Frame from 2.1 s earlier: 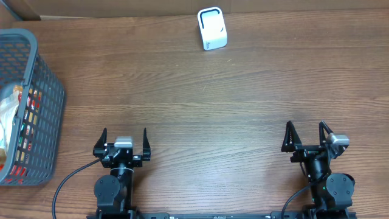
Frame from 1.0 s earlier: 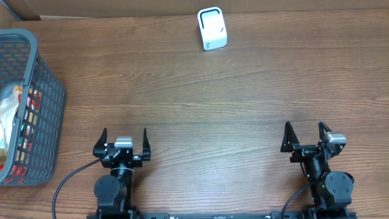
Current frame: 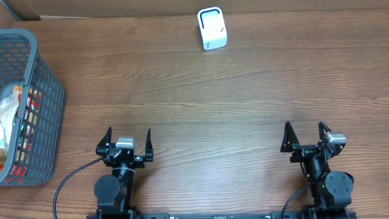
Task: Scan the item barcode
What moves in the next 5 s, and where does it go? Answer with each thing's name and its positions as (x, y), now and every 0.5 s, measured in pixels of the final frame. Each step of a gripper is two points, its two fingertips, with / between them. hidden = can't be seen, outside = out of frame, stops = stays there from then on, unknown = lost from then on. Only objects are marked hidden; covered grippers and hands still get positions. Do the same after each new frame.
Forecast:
teal wipes packet: hidden hidden hidden hidden hidden hidden hidden hidden (24, 128) (32, 126) (34, 127)
robot's left gripper: (113, 128)/(146, 130) (107, 124)/(143, 126) (96, 83)/(135, 85) (77, 45)/(117, 40) outside outside outside outside outside (9, 140)/(15, 131) (18, 136)/(18, 136)

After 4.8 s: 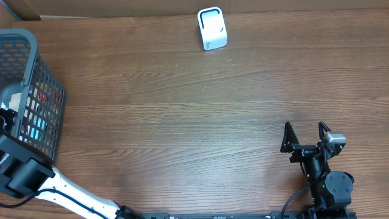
white tube with gold cap: (2, 120) (2, 120) (0, 100) (56, 40) (143, 84) (157, 105) (167, 112) stops
robot's left gripper: (12, 145)/(26, 126) (22, 137)/(23, 137) outside (70, 51)/(71, 51) (139, 91)/(140, 91) (150, 112)/(151, 112) (168, 115)/(169, 115) (159, 116)/(177, 114) (154, 91)/(176, 89) (90, 76)/(122, 63) (35, 100)/(67, 80)

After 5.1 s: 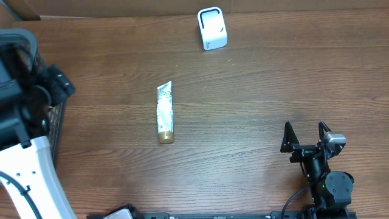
robot's left gripper: (27, 103)/(57, 80) outside outside outside/(9, 121) (17, 129)/(37, 114) (11, 134)/(31, 118) (15, 138)/(35, 123) (22, 130)/(22, 130) (10, 113)/(10, 113) (24, 111)/(33, 101) (28, 120)/(39, 108)

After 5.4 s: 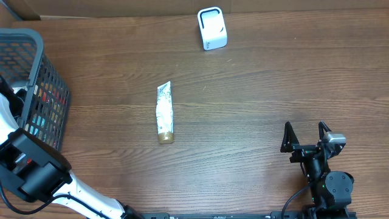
teal wipes packet: (35, 125) (36, 125) (35, 125) (34, 125) hidden (2, 65) (30, 35) (146, 50) (194, 75) (205, 92) (207, 96)
robot's left gripper: (28, 120)/(40, 108) (38, 125)/(47, 114) (31, 126)/(43, 112) (30, 129)/(41, 116) (36, 127)/(36, 127) outside (45, 57)/(46, 57) (148, 65)/(148, 65) (195, 92)/(195, 92) (205, 102)/(206, 102) (206, 104)/(206, 104)

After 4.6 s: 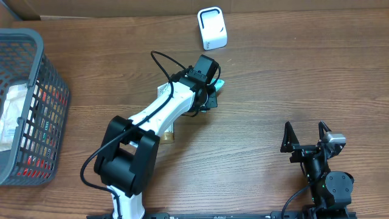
robot's left gripper: (205, 103)/(205, 103) (206, 104)/(206, 104) (196, 103)/(212, 101) (152, 41)/(182, 36) outside/(8, 46) outside outside/(27, 97) (12, 128)/(37, 111) (10, 131)/(35, 116) outside/(22, 116) (6, 134)/(25, 123)

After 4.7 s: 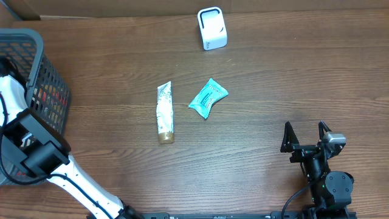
robot's left gripper: outside/(24, 118) (21, 131)/(22, 130) (28, 114)/(28, 114) (17, 75)/(17, 75) (5, 93)/(26, 74) outside/(14, 99) outside/(14, 104) (0, 115)/(26, 109) (20, 115)/(22, 115) (21, 114)/(21, 114) outside

